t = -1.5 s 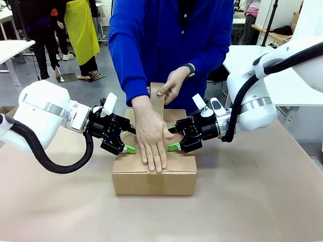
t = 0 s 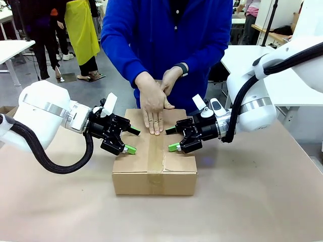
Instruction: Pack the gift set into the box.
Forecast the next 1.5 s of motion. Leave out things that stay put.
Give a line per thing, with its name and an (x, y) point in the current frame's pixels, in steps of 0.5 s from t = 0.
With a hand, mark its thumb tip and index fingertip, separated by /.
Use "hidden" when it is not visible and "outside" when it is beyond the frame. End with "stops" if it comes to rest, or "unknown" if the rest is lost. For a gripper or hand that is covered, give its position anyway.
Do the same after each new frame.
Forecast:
brown packing tape roll: (158, 90) (159, 101) (161, 104) (186, 104)
hand on the left: (174, 107)/(161, 131) (172, 106)/(162, 129) (170, 101)/(161, 118) (166, 111)/(160, 118)
hand on the right: (160, 91)/(152, 85) (160, 102)/(153, 97) (160, 103)/(154, 102) (180, 96)/(182, 93)

